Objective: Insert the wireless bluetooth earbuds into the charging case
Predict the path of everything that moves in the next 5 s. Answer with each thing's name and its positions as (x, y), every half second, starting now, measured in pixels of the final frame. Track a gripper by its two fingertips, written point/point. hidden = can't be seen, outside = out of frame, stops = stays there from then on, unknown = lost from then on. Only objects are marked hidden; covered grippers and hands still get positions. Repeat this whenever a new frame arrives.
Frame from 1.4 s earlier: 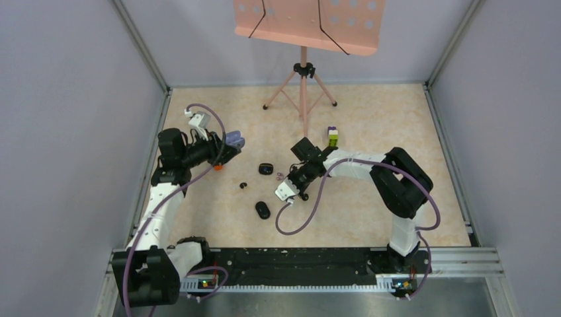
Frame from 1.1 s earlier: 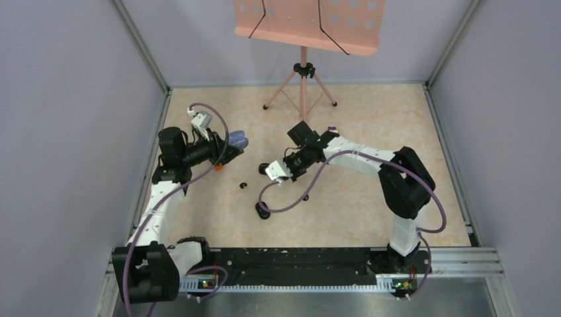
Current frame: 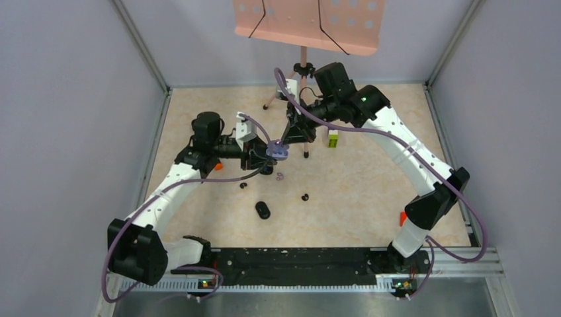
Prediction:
robot's right gripper: (281, 143)/(281, 142) (273, 147)/(274, 146) (273, 146)/(273, 146) (273, 147)/(273, 147) (275, 147)/(275, 147) (276, 148)/(276, 146) (274, 148)/(274, 145) (273, 146)/(273, 145) (271, 144)/(271, 144) (270, 146)/(270, 144) (285, 122)/(286, 117)

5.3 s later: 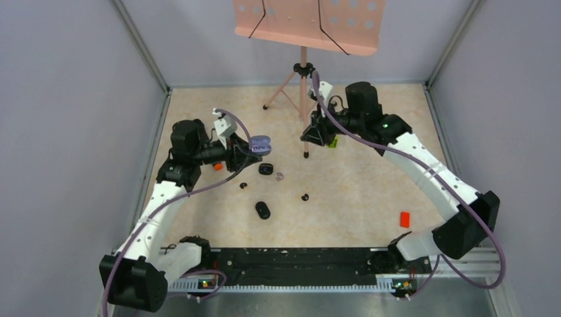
purple charging case: (260, 145) (246, 142) (235, 138) (232, 138) (230, 138) (229, 137) (228, 137) stops
robot's left gripper: (260, 151)/(262, 157) (245, 149)/(249, 153) (235, 147)/(240, 150) (232, 146)/(237, 149) (230, 145)/(235, 148) stops
robot's right gripper: (301, 137)/(303, 134) (292, 169)/(292, 165) (287, 181)/(286, 180) (285, 181)/(282, 179) (282, 177)/(278, 174) (278, 178)/(275, 176) (272, 186)/(268, 183) (269, 185)/(265, 180) (266, 180)/(263, 176) (270, 187)/(268, 184) (280, 183)/(279, 181)

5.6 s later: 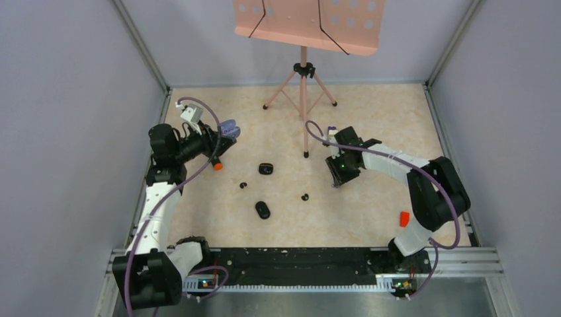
purple earbud: (336, 186) (337, 186) hidden hidden hidden hidden hidden (334, 173) stops
robot's right gripper: (336, 185)/(342, 181) (337, 182)/(340, 177) (338, 191)/(337, 188) (337, 190)/(335, 186) (337, 188)/(335, 184) (333, 177)/(332, 174) (328, 173)/(327, 167) (323, 173)/(326, 170) (327, 175)/(331, 172) (328, 177)/(332, 174) (333, 176)/(334, 175)

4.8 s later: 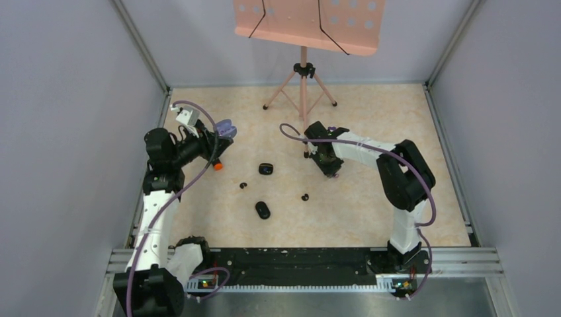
purple charging case: (225, 129) (228, 132) (243, 140) (269, 152) (271, 156) (273, 161) (273, 163) (266, 163) (253, 161) (241, 159) (235, 157)
purple earbud: (335, 175) (338, 179) (313, 162) (287, 157) (282, 156) (279, 158) (293, 201) (292, 231) (291, 235) (291, 235) hidden
robot's left gripper: (227, 137)/(231, 139) (229, 139)/(234, 142) (244, 146)/(247, 151) (269, 155)/(269, 162) (274, 159)/(273, 167) (273, 163)/(271, 170) (272, 166)/(270, 173) (264, 171)/(266, 176) (250, 171)/(255, 175) (239, 164)/(245, 166) (232, 161)/(238, 163)
robot's right gripper: (330, 176)/(332, 175) (336, 179)/(336, 178) (314, 165)/(314, 165) (288, 162)/(288, 162) (280, 159)/(280, 158) (280, 159)/(279, 159) (282, 157)/(282, 156) (314, 127)/(314, 127) (309, 193)/(309, 190) (294, 228)/(293, 226) (286, 238)/(285, 235)

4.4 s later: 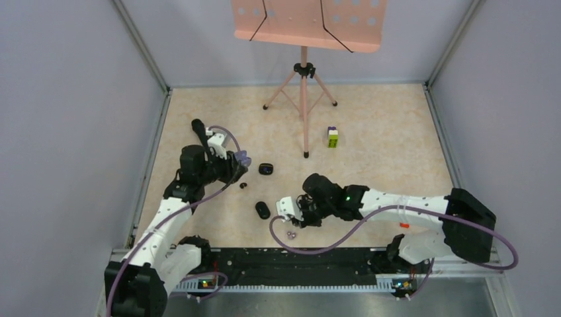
purple charging case: (242, 159) (236, 157) (230, 155) (230, 155) (231, 157) (240, 163) (240, 162) (238, 160) stops
robot's left gripper: (241, 166)/(246, 168) (232, 162)/(238, 163) (230, 162)/(236, 163) (230, 162)/(236, 164) (231, 163)/(237, 165) (240, 169)/(245, 173) (239, 168)/(244, 172) (237, 165)/(242, 168) stops
robot's right gripper: (295, 224)/(295, 222) (287, 238)/(287, 235) (288, 239)/(287, 235) (292, 238)/(290, 233) (297, 228)/(297, 228) (313, 217)/(313, 216) (306, 202)/(306, 201) (308, 207)/(308, 206) (308, 208)/(308, 206) (310, 211)/(311, 208) (313, 211)/(314, 209)

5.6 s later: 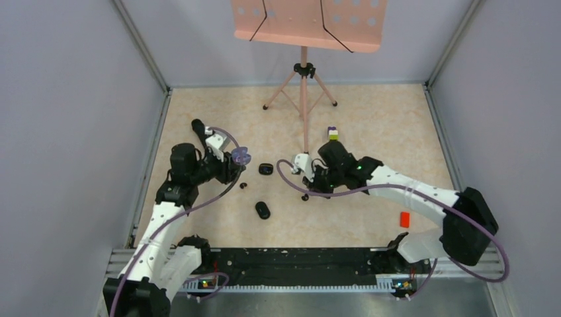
purple charging case: (240, 157) (259, 154) (266, 160) (266, 170) (262, 176) (248, 172) (231, 163) (214, 153) (218, 152) (224, 152) (228, 152)
purple earbud: hidden (297, 166) (284, 165) (279, 178) (276, 203) (275, 213) hidden hidden hidden hidden (288, 206)
robot's left gripper: (240, 162)/(245, 166) (257, 156)/(259, 162) (266, 159)/(265, 166) (267, 172)/(264, 180) (263, 174)/(260, 181) (244, 170)/(248, 175) (218, 160)/(224, 161) (214, 160)/(221, 159) (219, 160)/(225, 160) (228, 161)/(233, 163) (226, 159)/(232, 160)
robot's right gripper: (310, 193)/(310, 192) (296, 167)/(296, 166) (286, 169)/(286, 168) (278, 173)/(278, 172) (289, 172)/(288, 171) (294, 197)/(294, 193) (283, 214)/(283, 206) (276, 217)/(276, 209) (278, 213)/(278, 211) (311, 205)/(311, 205) (313, 189)/(312, 185)

